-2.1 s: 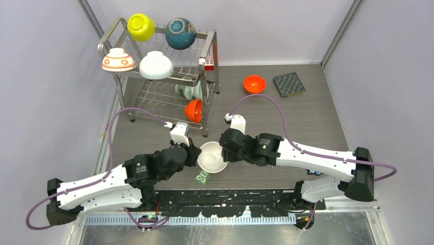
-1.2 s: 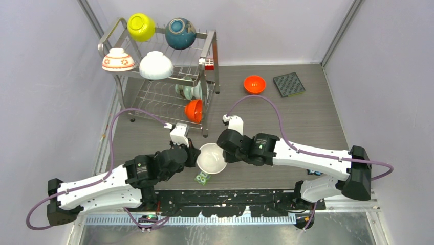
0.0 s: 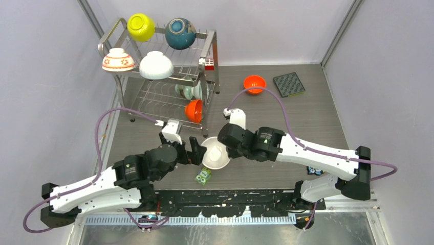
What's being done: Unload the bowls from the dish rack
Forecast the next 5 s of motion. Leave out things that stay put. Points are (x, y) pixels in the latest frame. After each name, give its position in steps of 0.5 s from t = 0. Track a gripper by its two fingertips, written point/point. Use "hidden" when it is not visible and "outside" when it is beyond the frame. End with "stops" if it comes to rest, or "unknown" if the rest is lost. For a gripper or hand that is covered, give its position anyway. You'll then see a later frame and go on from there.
white bowl with orange outside: (216, 153) (255, 111) (278, 107) (302, 103) stops
robot's left gripper: (186, 143)/(206, 147) (164, 138)/(184, 142) (161, 143)/(181, 145) (159, 146)/(179, 146) (163, 146)/(183, 147) (164, 147)/(184, 148) (164, 147)/(184, 148) (164, 147)/(184, 148) (160, 146)/(180, 147) (163, 138)/(185, 143) (167, 131)/(189, 133)
robot's right gripper: (229, 148)/(230, 148) (271, 112)/(272, 112) (307, 123)/(308, 123) (315, 113)/(316, 113) (308, 112)/(309, 112) (308, 111)/(308, 111) (306, 109)/(309, 112) (304, 105)/(316, 118) (295, 70)/(313, 84) (255, 98)/(274, 102) (252, 131)/(267, 136)

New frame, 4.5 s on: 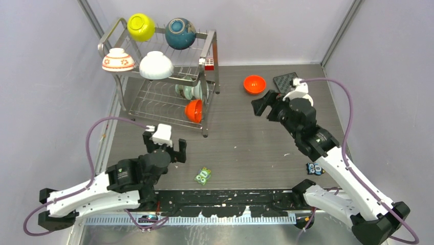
robot's left gripper: (164, 138)/(186, 143) (166, 131)/(188, 133) (170, 125)/(191, 125) (176, 114)/(194, 114) (180, 113)/(195, 114) (182, 112)/(195, 114) (185, 112)/(198, 114) (185, 111)/(196, 113) (187, 113)/(195, 114) stops
robot's right gripper: (254, 101)/(272, 104) (253, 131)/(268, 137) (255, 136)/(269, 142) (256, 136)/(270, 142) (256, 138)/(270, 144) (257, 140)/(271, 146) (257, 141)/(272, 147) stops

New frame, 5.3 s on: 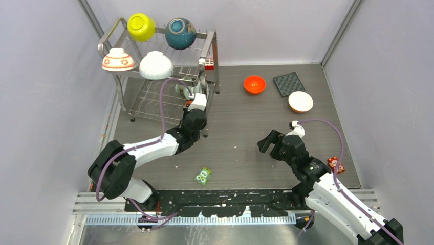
orange bowl: (194, 110) (191, 110) (193, 113) (192, 114) (187, 113) (185, 111) (183, 113) (184, 121) (185, 129) (192, 140) (203, 147)
robot's left gripper: (189, 112)/(192, 113) (187, 112)/(190, 112) (187, 111)/(189, 111) (186, 111)/(186, 111) (180, 110)/(181, 110) (177, 108)/(178, 108) (175, 109)/(176, 110) (170, 115)/(171, 116) (171, 125)/(172, 125) (179, 136)/(180, 136) (191, 143)/(192, 143)
robot's right gripper: (259, 143)/(274, 149) (259, 144)/(274, 150) (259, 144)/(274, 150) (259, 144)/(274, 150) (259, 144)/(274, 150) (259, 144)/(275, 150) (259, 144)/(275, 150) (259, 144)/(275, 150) (259, 144)/(274, 150) (244, 146)/(257, 151) (234, 138)/(246, 141)

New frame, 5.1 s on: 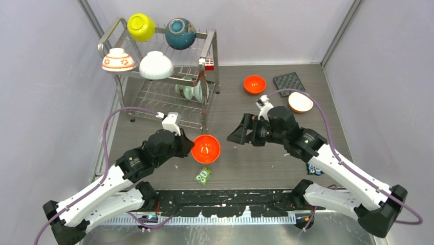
robot's left gripper: (192, 143)/(193, 143) (193, 143)/(194, 143) (193, 143)/(194, 143) (193, 144)/(194, 144) (194, 143)/(194, 143) (186, 144)/(201, 146) (196, 147)/(204, 149) (200, 147)/(200, 147) (200, 149)/(201, 149) (198, 153)/(199, 153) (198, 154)/(198, 154)
robot's right gripper: (229, 138)/(242, 139) (221, 152)/(237, 149) (218, 149)/(231, 148) (214, 148)/(223, 148) (217, 152)/(218, 152) (222, 151)/(223, 151) (224, 148)/(225, 148) (220, 148)/(227, 147) (221, 143)/(229, 142) stops

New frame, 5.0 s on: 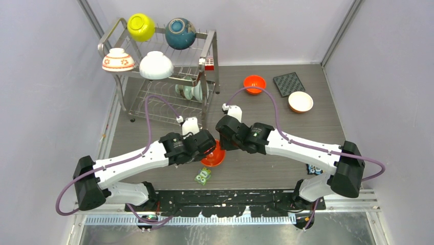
orange bowl: (212, 153) (212, 152) (214, 152) (228, 142) (267, 90) (265, 74) (261, 72) (258, 73) (256, 77) (254, 81) (254, 82)
robot's left gripper: (198, 154)/(198, 154) (198, 154)/(199, 154) (192, 153)/(208, 151) (187, 144)/(209, 144) (166, 149)/(187, 149) (157, 148)/(178, 145) stops
robot's right gripper: (221, 143)/(228, 142) (221, 146)/(225, 146) (227, 148)/(227, 148) (241, 138)/(242, 138) (286, 92)/(287, 93) (280, 79)/(280, 79) (272, 76)/(272, 76) (269, 78)/(269, 78) (264, 83)/(265, 83) stops

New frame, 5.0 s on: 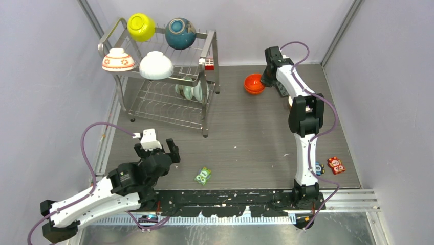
robot's right gripper: (264, 84)/(265, 85) (262, 83)/(267, 86) (263, 85)/(267, 87) (264, 84)/(268, 86) (265, 84)/(267, 85) (265, 84)/(266, 85) (265, 84)/(266, 85) (265, 85)/(267, 86) (264, 87)/(266, 88) (262, 80)/(268, 83) (239, 78)/(256, 80)

